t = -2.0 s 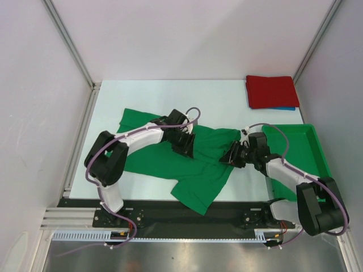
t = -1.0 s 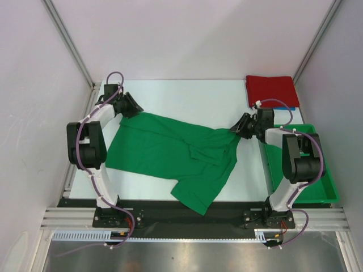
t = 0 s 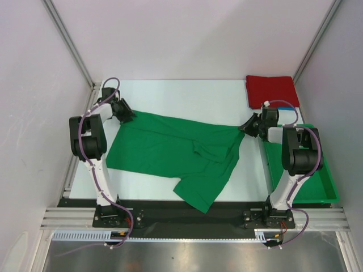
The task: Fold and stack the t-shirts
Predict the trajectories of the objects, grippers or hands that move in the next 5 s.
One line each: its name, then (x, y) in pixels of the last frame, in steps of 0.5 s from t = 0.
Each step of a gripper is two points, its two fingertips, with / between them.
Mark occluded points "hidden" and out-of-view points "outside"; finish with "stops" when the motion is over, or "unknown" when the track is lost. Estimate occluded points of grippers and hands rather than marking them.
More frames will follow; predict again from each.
robot's left gripper: (132, 119)/(136, 116) (129, 118)/(133, 114) (161, 116)/(166, 115) (193, 147)/(196, 148) (193, 153)/(195, 154) (193, 151)/(197, 152) (195, 149)/(198, 149) (194, 146)/(194, 146) (189, 147)/(189, 147) (184, 151)/(188, 152) (202, 139)/(205, 140)
robot's right gripper: (240, 128)/(240, 128) (242, 128)/(243, 129) (240, 125)/(250, 131) (223, 159)/(229, 161) (220, 157)/(226, 159) (219, 157)/(224, 160) (219, 157)/(223, 159) (221, 157)/(221, 157) (224, 156)/(224, 156) (224, 160)/(226, 161) (229, 143)/(234, 144)

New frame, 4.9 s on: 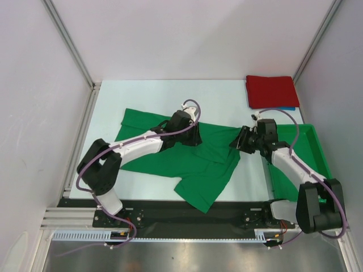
robot's left gripper: (198, 141)/(201, 141) (206, 146)/(210, 146) (191, 148)/(197, 149) (192, 150)/(196, 151) (193, 150)/(194, 151) (193, 150)/(193, 150) (192, 150)/(192, 150) (191, 148)/(191, 148) (175, 134)/(181, 134) (140, 104)/(149, 102) (127, 109)/(134, 108)
robot's right gripper: (230, 145)/(235, 147) (236, 133)/(241, 136) (228, 141)/(236, 144) (222, 157)/(227, 161) (221, 160)/(226, 163) (221, 162)/(224, 164) (221, 161)/(221, 161) (219, 167)/(220, 168) (235, 141)/(241, 145) (234, 132)/(244, 136) (234, 131)/(245, 136)

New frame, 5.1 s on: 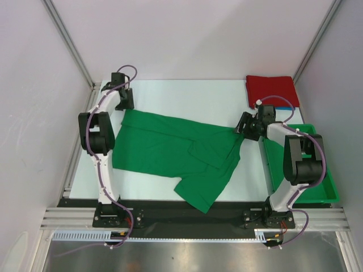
green t-shirt: (176, 154) (176, 154) (176, 153) (176, 152) (178, 145) (180, 138) stops
robot's left gripper: (123, 110)/(131, 109) (124, 110)/(131, 109) (129, 111)/(130, 111) (127, 111)/(127, 111) (120, 110)/(120, 110) (111, 111)/(118, 107) (107, 132)/(114, 125) (113, 166)/(118, 159) (111, 168)/(116, 162) (113, 164)/(113, 163) (116, 162)/(116, 162)
robot's right gripper: (234, 132)/(244, 136) (234, 132)/(245, 137) (235, 132)/(246, 136) (237, 130)/(238, 130) (236, 112)/(236, 112) (235, 104)/(245, 107) (228, 112)/(245, 115) (210, 145)/(227, 144) (211, 152)/(228, 151) (222, 157)/(232, 159) (223, 165)/(231, 170)

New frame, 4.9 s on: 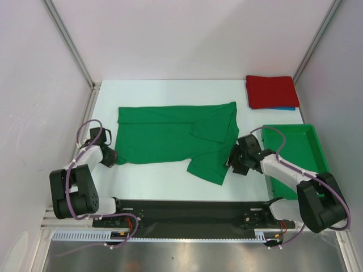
green t-shirt: (180, 138) (180, 138) (181, 138) (181, 136) (179, 129) (178, 125) stops
robot's left gripper: (115, 162)/(115, 162) (116, 160)/(116, 160) (116, 160)/(116, 160) (113, 156)/(113, 156) (111, 141)/(111, 141) (112, 130)/(112, 130) (113, 127)/(113, 127) (114, 124)/(114, 124) (116, 122)/(116, 122) (104, 123)/(109, 116) (119, 131)/(122, 128)
robot's right gripper: (224, 166)/(233, 170) (223, 164)/(227, 166) (228, 167)/(228, 167) (231, 156)/(231, 156) (228, 133)/(228, 133) (227, 121)/(227, 121) (225, 116)/(225, 116) (225, 112)/(225, 112) (226, 113)/(226, 113) (230, 105)/(236, 107) (181, 124)/(184, 124)

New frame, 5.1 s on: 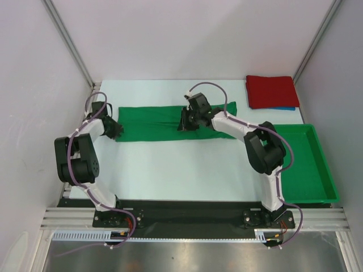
robot's left gripper: (121, 135)/(123, 133) (119, 138)/(121, 136) (119, 139)/(121, 137) (119, 139)/(121, 138) (118, 142)/(119, 140) (114, 142)/(115, 140) (105, 136)/(111, 130) (119, 151)/(124, 142) (117, 146)/(120, 139) (116, 142)/(116, 142) (115, 141)/(115, 141)
robot's right gripper: (179, 129)/(181, 129) (182, 132)/(183, 132) (183, 127)/(183, 127) (183, 122)/(183, 122) (182, 122)/(184, 122) (183, 122)/(186, 122) (184, 121)/(192, 122) (214, 121)/(227, 129) (225, 137)/(235, 148) (224, 129)/(230, 139) (228, 130)/(233, 138)

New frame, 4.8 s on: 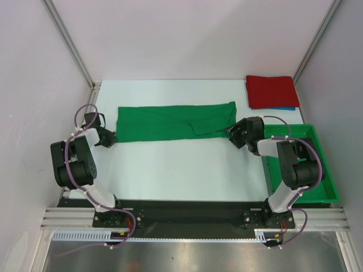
green t-shirt: (177, 122) (177, 122) (178, 122) (179, 121) (184, 127) (193, 130) (201, 133) stops
robot's left gripper: (115, 141)/(115, 141) (115, 141)/(115, 141) (116, 146)/(116, 146) (141, 157)/(141, 157) (163, 176)/(163, 176) (190, 182)/(190, 182) (211, 182)/(211, 182) (217, 191)/(223, 192) (171, 156)/(181, 157) (166, 173)/(174, 172) (171, 175)/(176, 175)
robot's right gripper: (226, 130)/(231, 138) (232, 136)/(233, 138) (234, 129)/(234, 129) (232, 107)/(232, 107) (228, 95)/(228, 95) (224, 90)/(224, 90) (222, 87)/(223, 87) (231, 85)/(237, 90) (227, 112)/(238, 117) (221, 175)/(229, 180) (216, 183)/(221, 187)

